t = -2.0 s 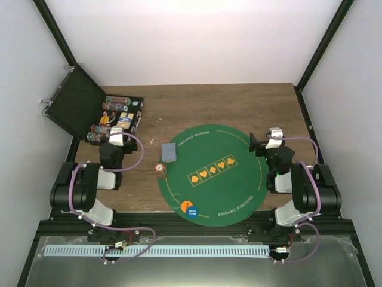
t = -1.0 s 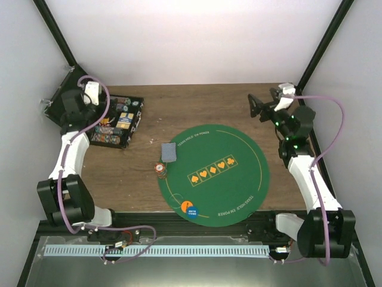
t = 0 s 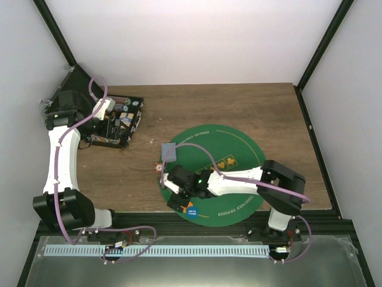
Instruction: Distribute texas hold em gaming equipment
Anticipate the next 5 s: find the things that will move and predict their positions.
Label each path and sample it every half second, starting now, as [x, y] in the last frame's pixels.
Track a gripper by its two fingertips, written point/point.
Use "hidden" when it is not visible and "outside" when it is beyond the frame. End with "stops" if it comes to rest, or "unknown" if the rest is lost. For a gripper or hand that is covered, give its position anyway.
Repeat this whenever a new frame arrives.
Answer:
robot's left gripper: [110, 124]/[128, 129] [111, 124]/[129, 129] [111, 125]/[129, 130] [111, 125]/[129, 130] [112, 125]/[129, 131] [114, 126]/[131, 131] [116, 130]/[132, 134] stops
robot's right gripper: [169, 207]/[178, 187] [171, 208]/[178, 191] [170, 207]/[175, 194] [165, 196]/[172, 183] [182, 173]/[192, 162] [212, 139]/[224, 135] [215, 136]/[227, 132] [201, 136]/[212, 132] [193, 144]/[206, 138] [186, 138]/[204, 129] [181, 206]/[194, 191]

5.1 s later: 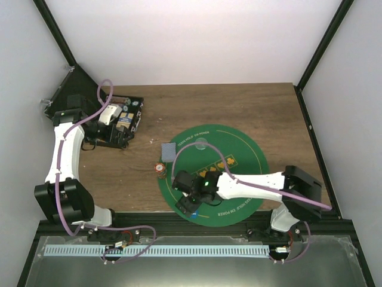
blue small blind button: [192, 212] hidden hidden hidden hidden hidden hidden [252, 157] stops
robot's left gripper: [118, 132]/[133, 136] [118, 132]/[134, 137] [118, 132]/[134, 137] [118, 132]/[134, 137] [118, 132]/[134, 137] [136, 129]/[149, 138] [171, 159]/[175, 174] [183, 187]/[183, 204] [182, 185]/[182, 203] [163, 151]/[171, 167] [127, 133]/[142, 141]
robot's right gripper: [181, 210]/[194, 194] [188, 217]/[198, 206] [193, 214]/[201, 207] [195, 201]/[203, 195] [198, 186]/[208, 182] [210, 169]/[220, 166] [218, 163]/[228, 161] [245, 153]/[255, 153] [244, 157]/[259, 158] [214, 156]/[230, 151] [180, 211]/[194, 196]

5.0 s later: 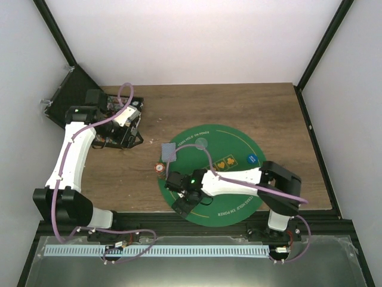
robot's left gripper: [127, 133]/[142, 141] [129, 133]/[143, 141] [129, 133]/[144, 141] [131, 133]/[145, 142] [149, 151]/[161, 166] [156, 159]/[165, 177] [158, 167]/[164, 180] [160, 169]/[163, 176] [162, 164]/[166, 171] [185, 189]/[185, 198] [192, 194]/[190, 203]
robot's right gripper: [180, 213]/[193, 198] [182, 213]/[191, 202] [197, 215]/[206, 208] [221, 218]/[232, 215] [213, 213]/[235, 208] [209, 200]/[231, 195] [207, 200]/[229, 194] [207, 199]/[229, 193] [214, 182]/[236, 180] [233, 159]/[254, 163] [233, 159]/[253, 161]

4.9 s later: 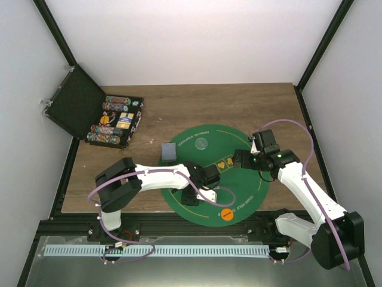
red poker chip stack: hidden hidden hidden [192, 196] [192, 196] hidden hidden hidden hidden hidden [243, 143]
red poker chip stack: hidden hidden hidden [192, 198] [192, 198] hidden hidden hidden [234, 173] stops
robot's left gripper: [192, 194]/[190, 203] [196, 190]/[193, 207] [197, 182]/[194, 202] [136, 137]/[149, 150] [131, 141]/[146, 152] [132, 139]/[146, 150] [132, 137]/[146, 147] [131, 133]/[146, 145] [130, 131]/[144, 142] [130, 130]/[144, 142] [129, 127]/[144, 139]
robot's right gripper: [233, 159]/[253, 162] [231, 155]/[252, 157] [229, 139]/[249, 141] [192, 177]/[212, 171] [179, 200]/[199, 190] [186, 205]/[199, 197] [191, 201]/[199, 197] [218, 181]/[227, 179] [233, 162]/[241, 161] [238, 147]/[246, 147] [237, 142]/[251, 141]

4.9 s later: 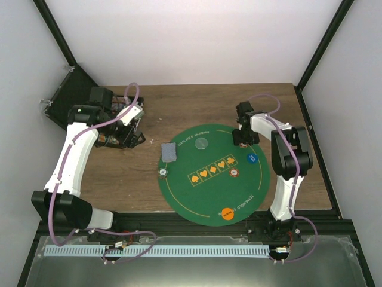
red poker chip stack: [234, 173] [234, 173] [234, 173] [234, 173] [234, 173] hidden hidden [241, 168] [241, 168] [241, 168] [245, 168]
robot's right gripper: [237, 143]/[250, 142] [231, 135]/[250, 132] [220, 153]/[239, 149] [225, 176]/[241, 174] [229, 174]/[238, 173] [230, 171]/[238, 170] [233, 154]/[241, 154] [239, 144]/[250, 144] [232, 164]/[245, 165] [236, 166]/[246, 167] [244, 163]/[258, 164]

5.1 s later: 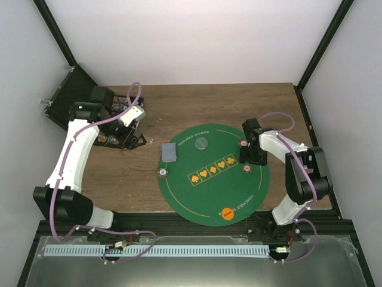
red poker chip stack: [247, 169] hidden [247, 169] [250, 169] [253, 169] stops
dark poker chip stack: [162, 173] [162, 173] [162, 173] hidden hidden hidden hidden hidden hidden hidden [209, 209]
robot's left gripper: [132, 131]/[145, 143] [145, 143]/[156, 157] [154, 157]/[164, 174] [157, 164]/[166, 181] [158, 171]/[165, 183] [159, 172]/[162, 179] [165, 178]/[168, 186] [187, 199]/[186, 209] [199, 204]/[197, 213] [209, 205]/[206, 214] [215, 198]/[209, 214]
robot's right gripper: [244, 161]/[257, 163] [236, 166]/[238, 167] [245, 168]/[246, 168] [244, 161]/[250, 162] [241, 158]/[248, 160] [240, 158]/[247, 160] [240, 157]/[247, 158] [241, 156]/[248, 158] stops

